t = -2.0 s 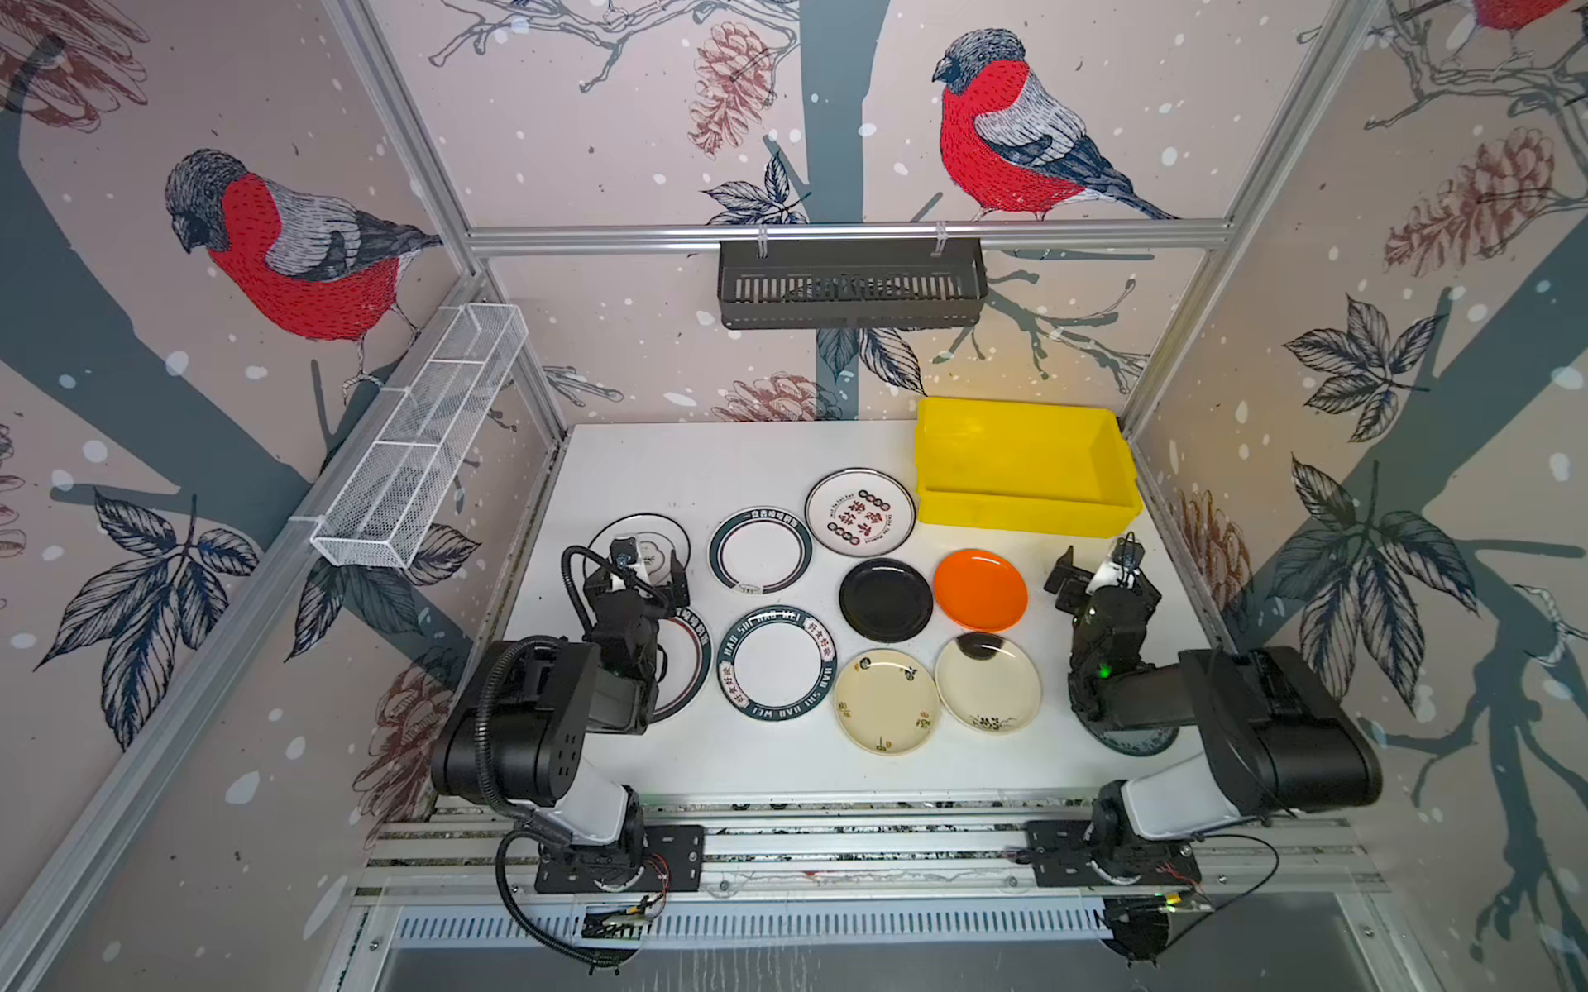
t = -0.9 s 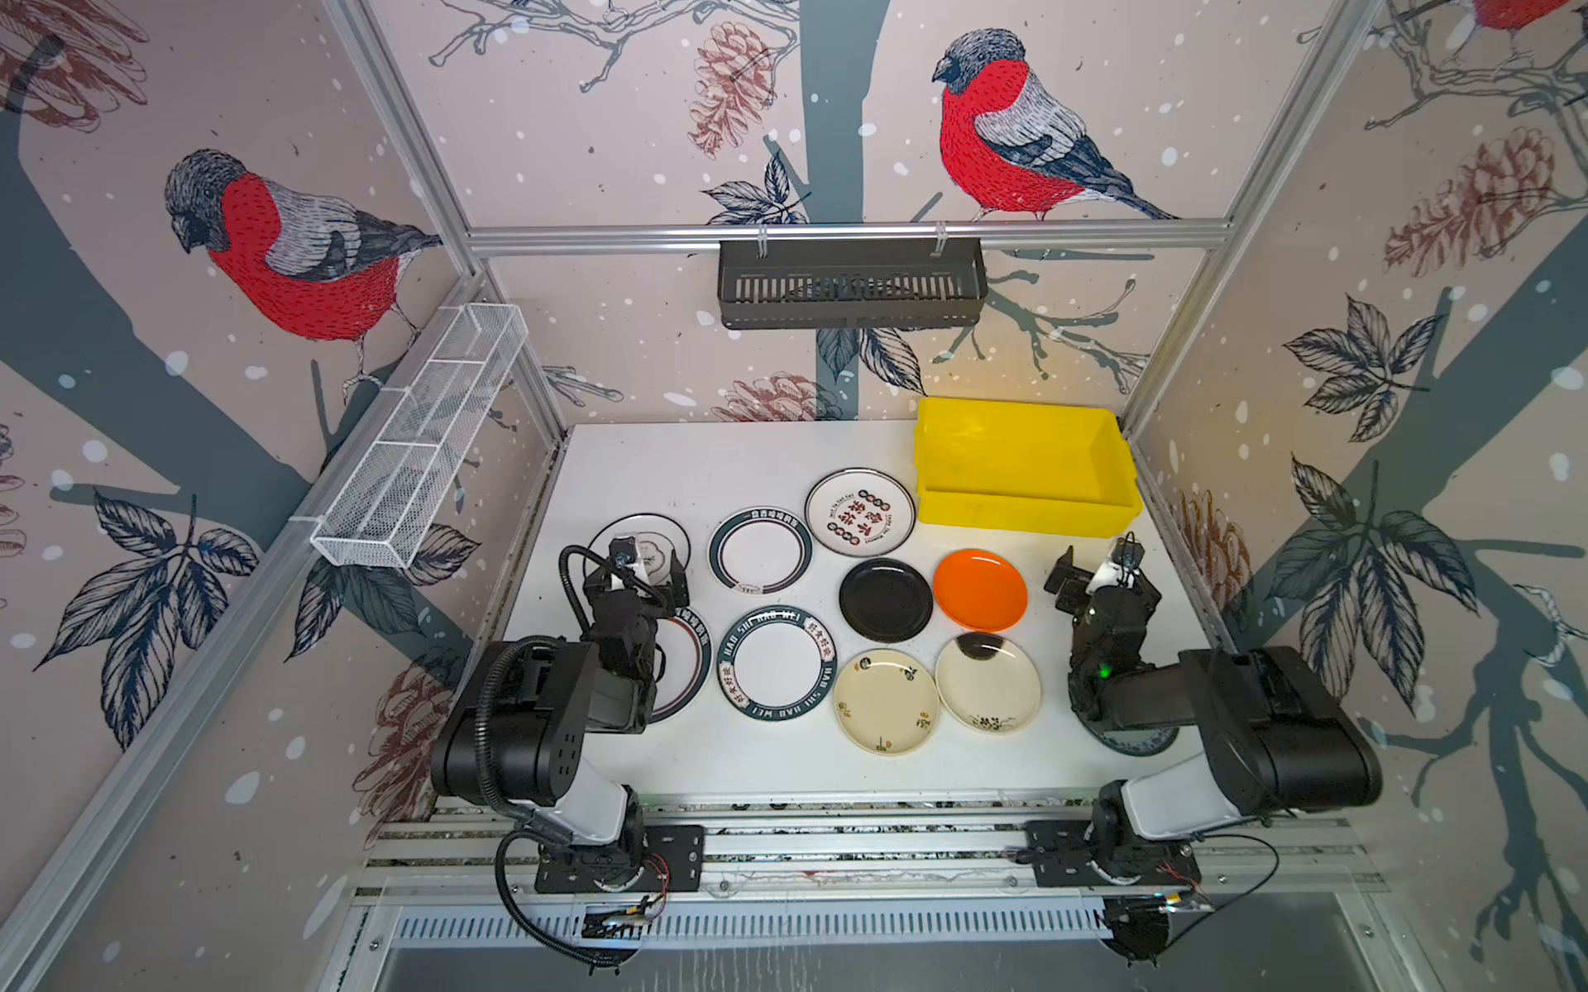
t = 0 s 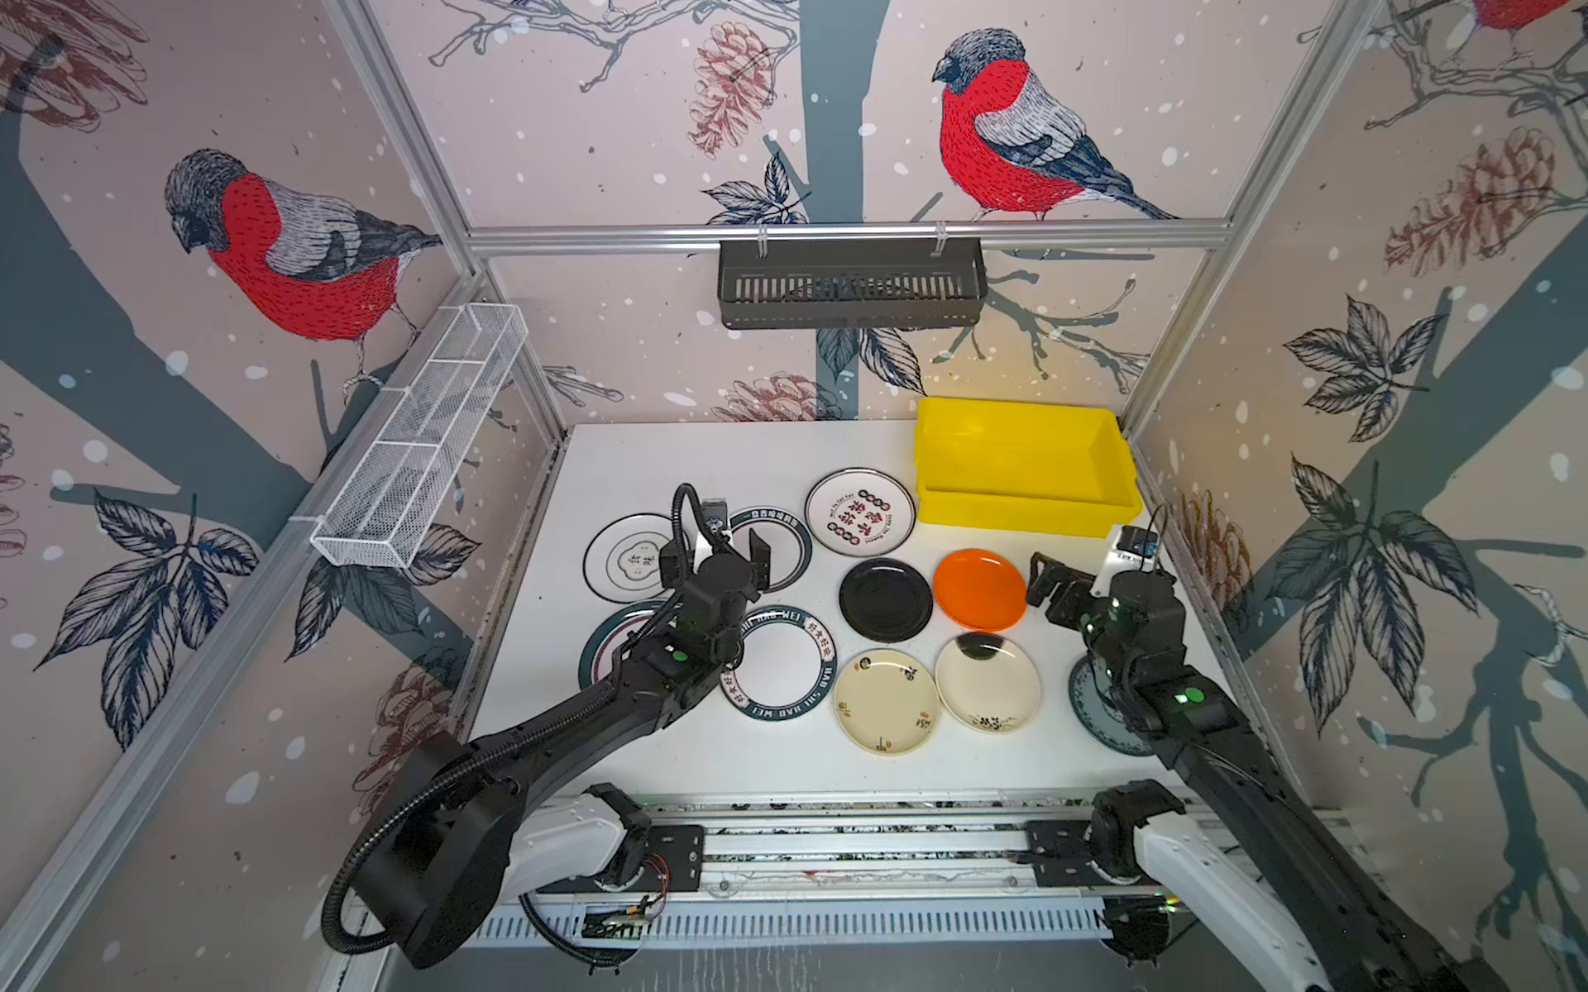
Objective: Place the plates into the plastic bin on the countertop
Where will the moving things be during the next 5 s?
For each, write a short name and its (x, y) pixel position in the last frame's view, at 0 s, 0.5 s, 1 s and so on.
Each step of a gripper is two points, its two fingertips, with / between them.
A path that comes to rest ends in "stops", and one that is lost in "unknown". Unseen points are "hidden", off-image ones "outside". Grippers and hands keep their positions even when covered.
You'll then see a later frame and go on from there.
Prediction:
cream plate with dark patch: (988, 682) (988, 682) (988, 682) (988, 682) (986, 681) (979, 673) (975, 666) (970, 659) (970, 656) (971, 652) (982, 650)
left gripper: (677, 538)/(754, 531) (705, 565)/(782, 568) (727, 578)/(795, 580) (745, 588)/(806, 591) (750, 591)/(807, 595) (752, 593)/(809, 596) (755, 594)/(809, 599) stops
right gripper: (1032, 553)/(1082, 565) (1007, 618)/(1037, 622) (1002, 648)/(1027, 653) (998, 676)/(1019, 682) (999, 690)/(1014, 700) (997, 691)/(1010, 703) (997, 685)/(1008, 698) (998, 680)/(1007, 691) (1001, 680)/(1008, 689) (1006, 681)/(1011, 689) (1017, 677)/(1022, 685)

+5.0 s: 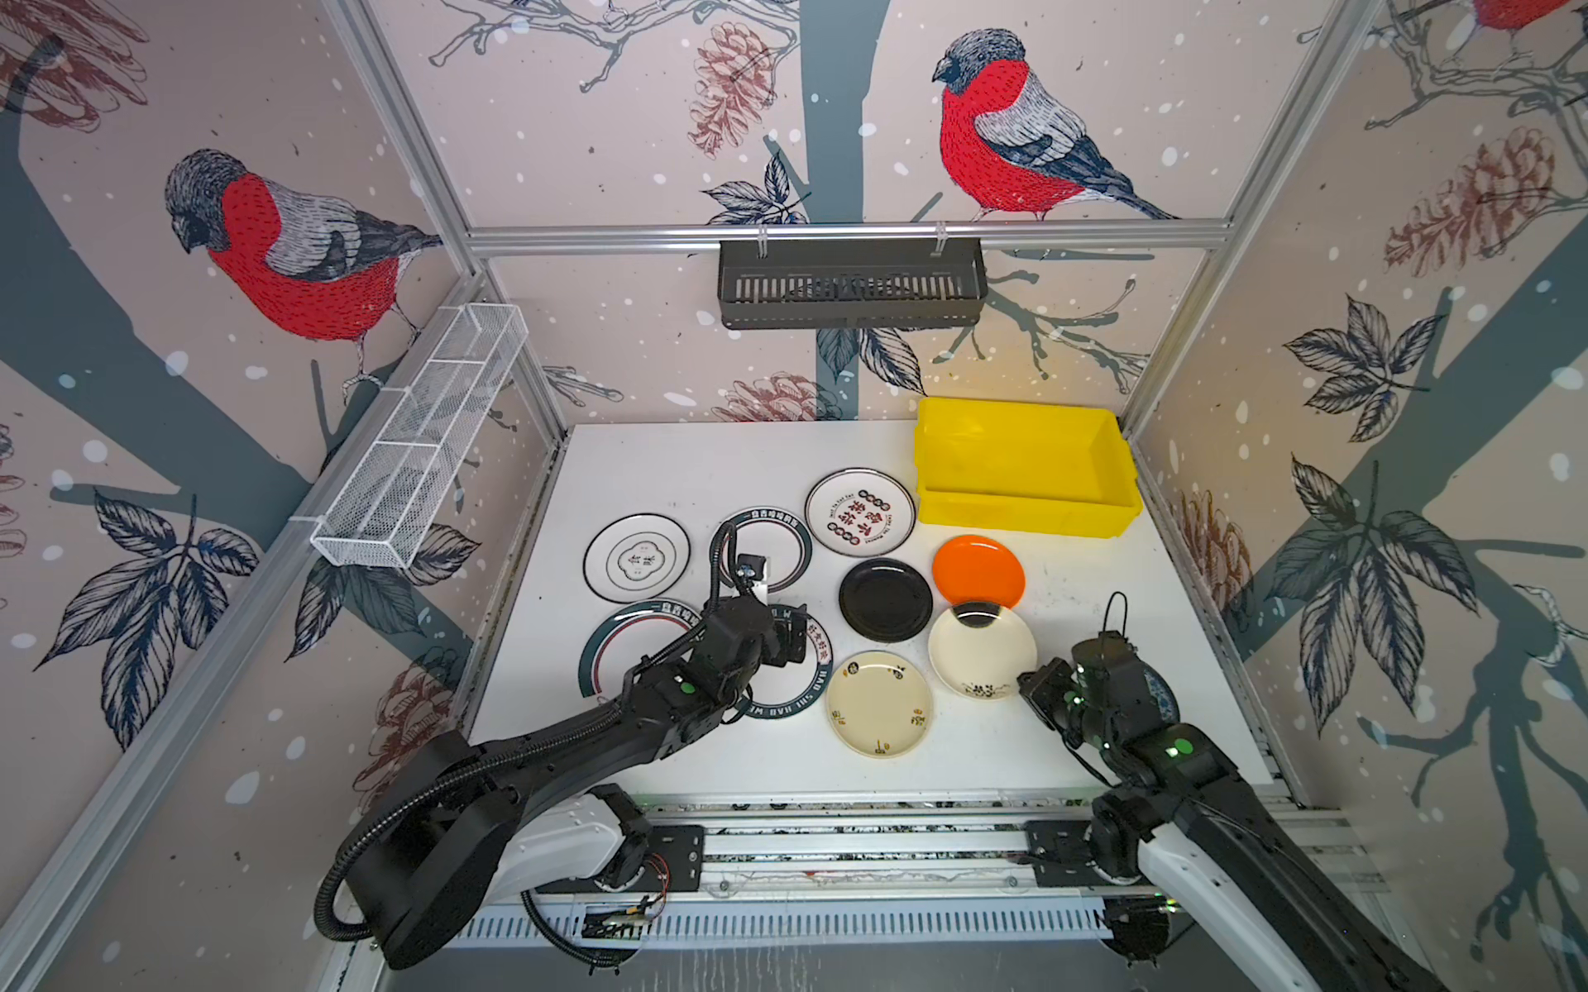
cream plate with dark patch: (983, 650) (981, 630) (993, 524) (993, 429) (970, 432) (960, 451) (961, 467) stops
left gripper: (757, 600)/(804, 608) (759, 598)/(806, 603) (759, 601)/(806, 608) (757, 610)/(801, 617) (754, 608)/(797, 615) (752, 600)/(791, 608) (750, 598)/(790, 605) (756, 598)/(799, 606) (778, 606)/(821, 612) (797, 615)/(839, 620) (801, 615)/(843, 622)
right gripper: (1017, 677)/(1022, 684) (1018, 658)/(1023, 665) (1024, 553)/(1027, 563) (1017, 446)/(1015, 456) (983, 434)/(980, 444) (968, 449)/(965, 459) (963, 446)/(963, 466) (988, 449)/(981, 477) (1021, 515)/(1009, 548) (1027, 578)/(1014, 612) (1025, 602)/(1008, 634)

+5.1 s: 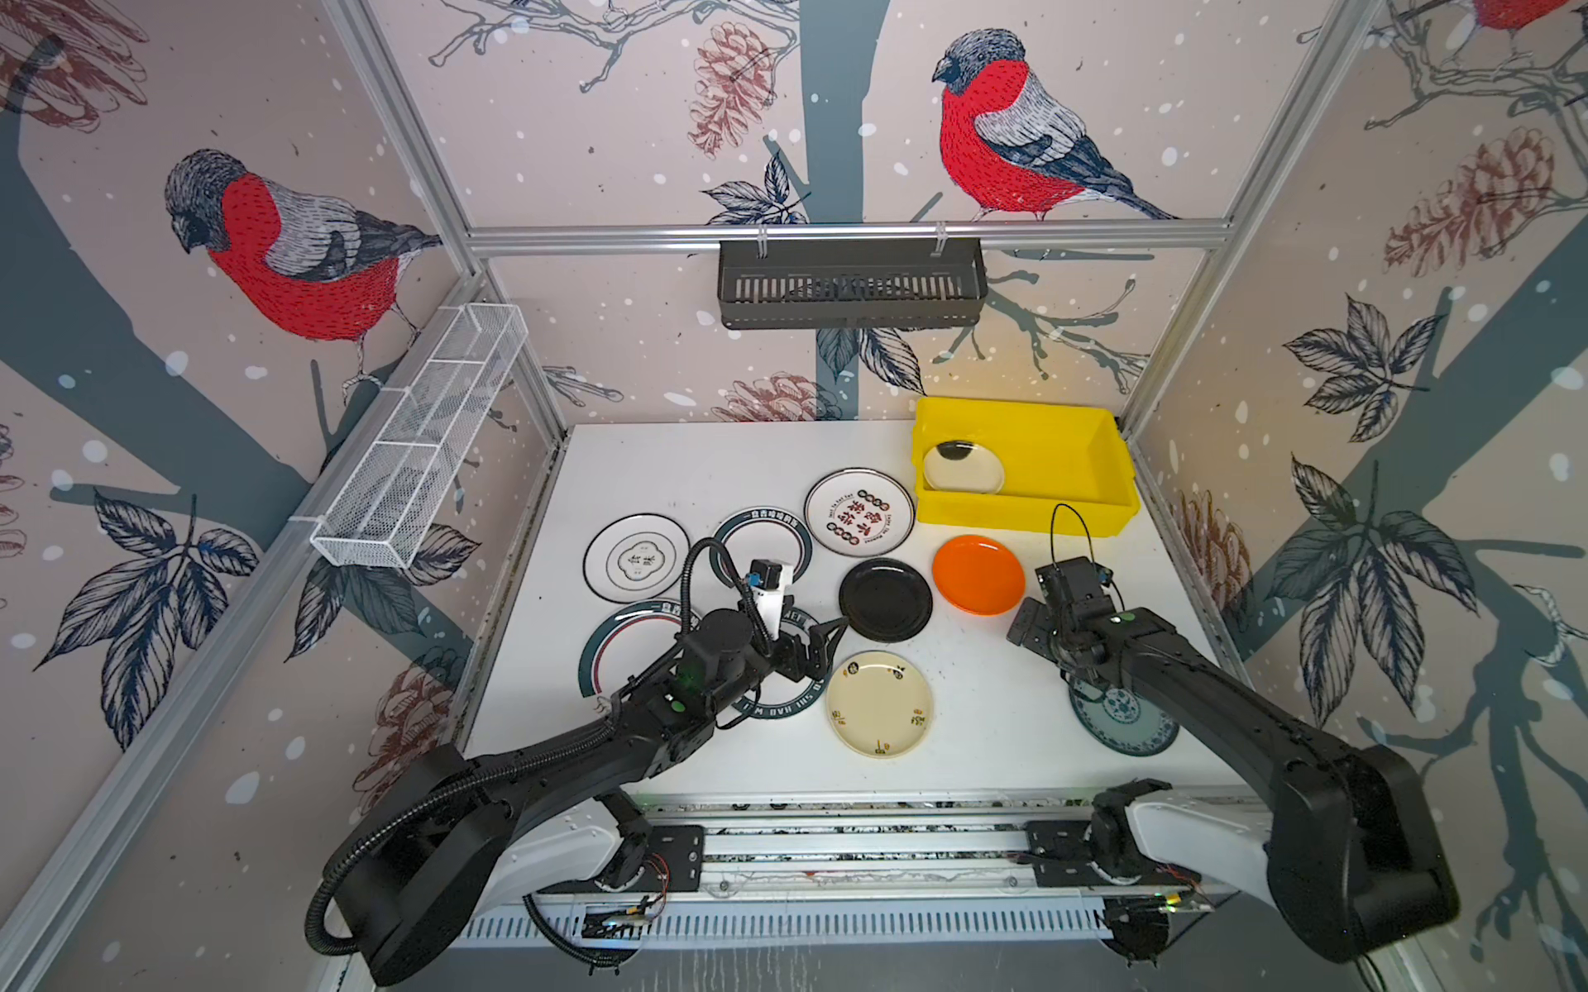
blue patterned plate: (1124, 702) (1121, 701) (1103, 695) (1076, 686) (1056, 666) (1050, 664) (1050, 665) (1050, 665) (1043, 661) (1024, 651) (1015, 647)
left gripper: (801, 615)/(844, 622) (801, 615)/(841, 622) (801, 615)/(841, 622) (801, 615)/(841, 623) (801, 617)/(839, 625) (817, 618)/(853, 627) (855, 618)/(886, 628) (901, 618)/(927, 630) (912, 618)/(936, 630) (926, 619)/(950, 630) (947, 620)/(966, 633)
right gripper: (1025, 605)/(1007, 637) (1026, 618)/(1008, 650) (1018, 617)/(1000, 647) (1012, 602)/(991, 630) (1008, 584)/(982, 607) (1019, 559)/(990, 581) (1045, 581)/(1018, 605) (1070, 620)/(1046, 646) (1062, 628)/(1038, 655) (1048, 625)/(1026, 651) (1041, 629)/(1017, 651)

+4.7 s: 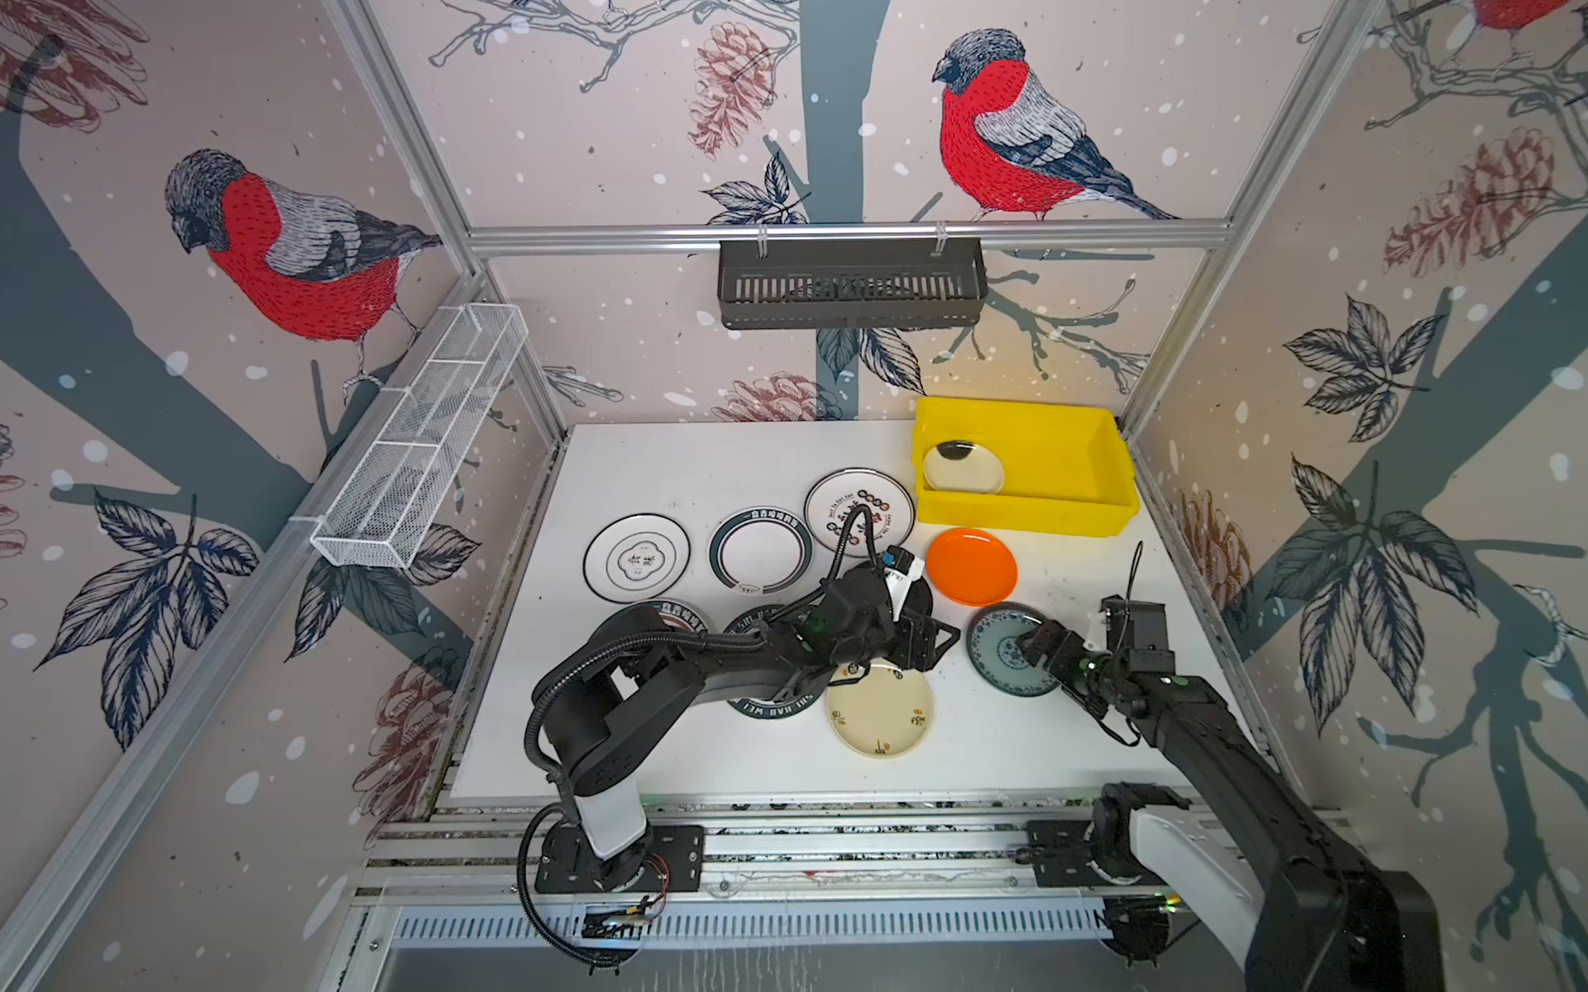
blue patterned plate: (1015, 647) (1015, 647) (1011, 646) (1007, 645) (1007, 643) (1007, 644) (1006, 646) (1005, 647) (1006, 649) (1005, 655) (1002, 613)
left gripper: (938, 620)/(960, 630) (955, 620)/(970, 635) (960, 621)/(973, 635) (964, 622)/(976, 636) (967, 624)/(979, 637) (969, 623)/(980, 634) (968, 622)/(976, 634) (965, 622)/(973, 635) (964, 621)/(971, 636) (960, 620)/(965, 637) (955, 583)/(960, 598)

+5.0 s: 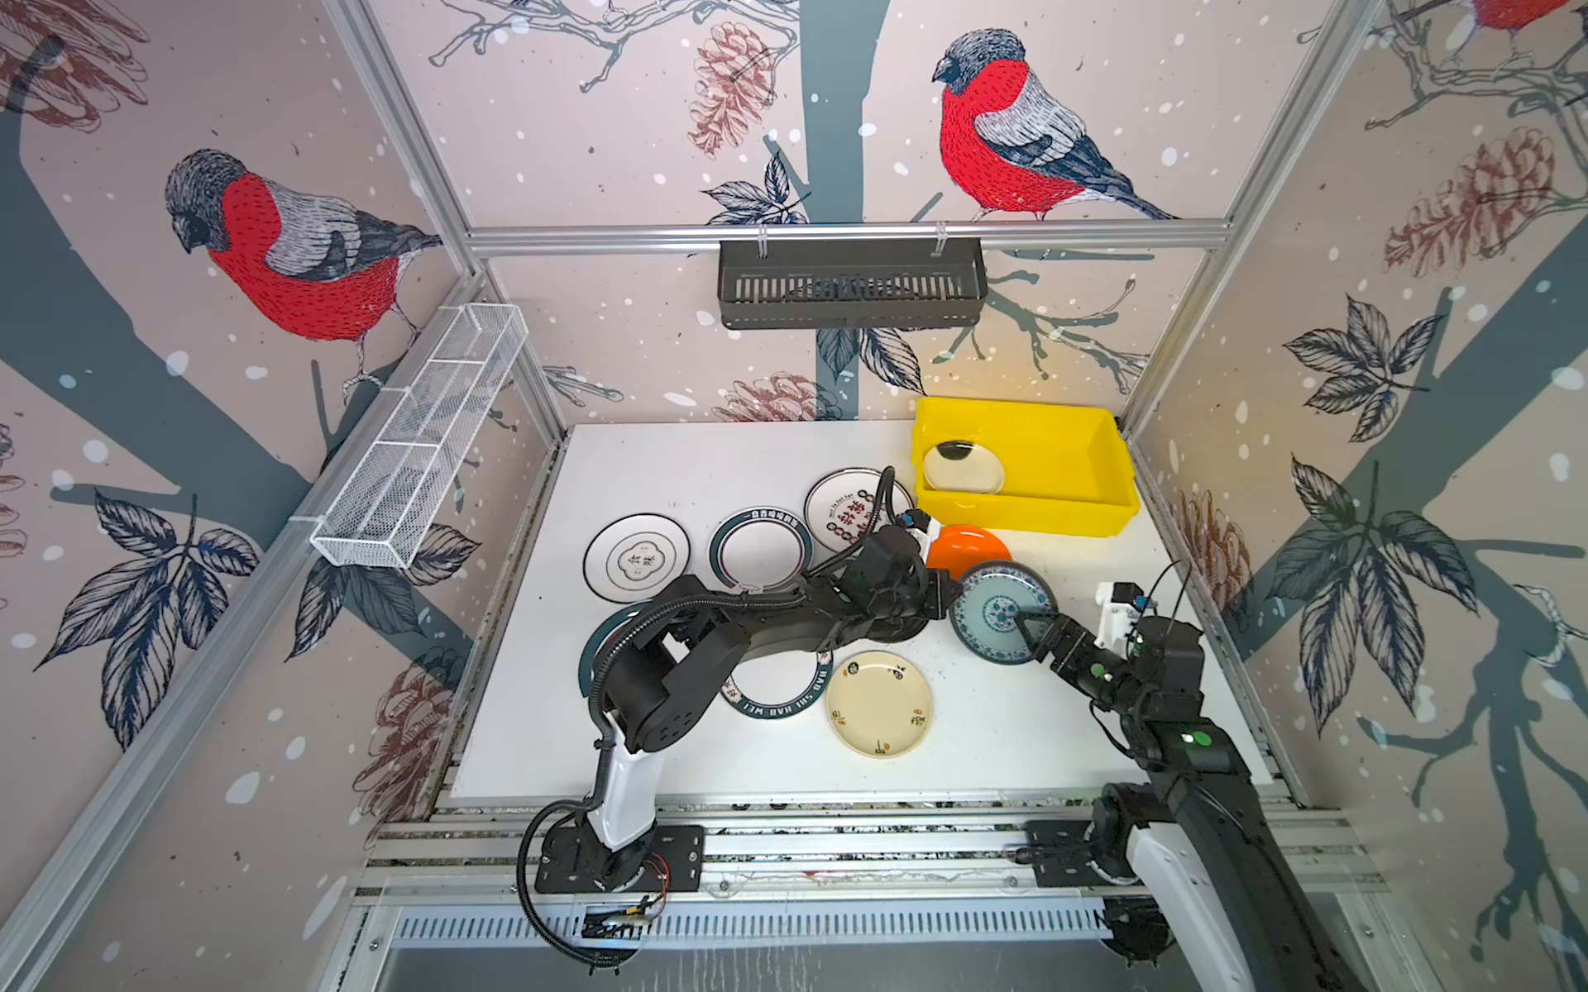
blue patterned plate: (1002, 613) (1000, 594) (998, 564) (1000, 499) (997, 442) (979, 455) (967, 455) stops
left gripper: (955, 583)/(960, 598) (953, 570)/(958, 583) (955, 543)/(951, 563) (912, 511)/(902, 539) (859, 484)/(847, 520) (844, 476)/(833, 515) (832, 468)/(825, 510) (831, 464)/(826, 507) (822, 473)/(815, 517) (813, 498)/(807, 544) (825, 528)/(810, 571)
right gripper: (1032, 615)/(1017, 622) (1034, 605)/(1023, 610) (1033, 575)/(1023, 580) (1035, 504)/(1025, 511) (1031, 439)/(1021, 450) (1006, 439)/(998, 453) (996, 435)/(986, 450) (997, 445)/(985, 465) (1001, 425)/(983, 453) (1014, 471)/(991, 494) (1018, 540)/(990, 554)

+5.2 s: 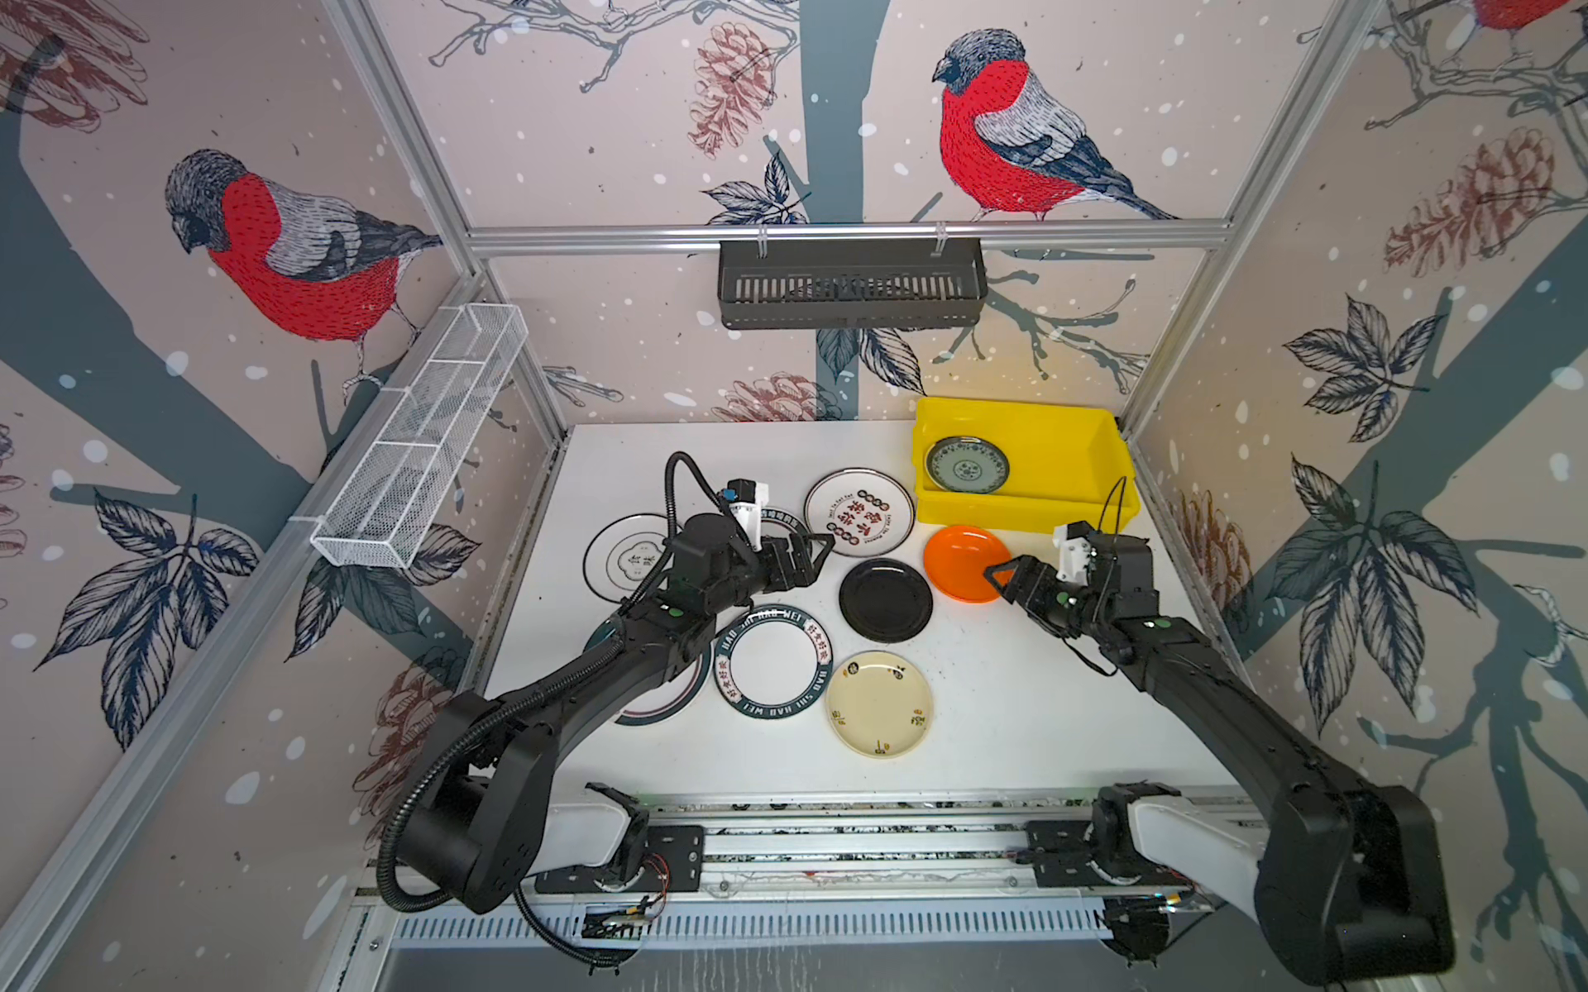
orange plate: (968, 563) (968, 563) (968, 563) (968, 563) (962, 561) (960, 558) (974, 555) (993, 509) (1004, 451) (984, 451) (973, 451)
right gripper: (1015, 560)/(985, 573) (1020, 575)/(997, 583) (1020, 560)/(1000, 573) (1016, 565)/(998, 577) (1009, 561)/(991, 574) (1009, 558)/(994, 573) (1021, 558)/(1008, 573) (1037, 522)/(1025, 537) (1043, 454)/(1031, 470) (1024, 445)/(1012, 461) (1012, 439)/(1000, 456)

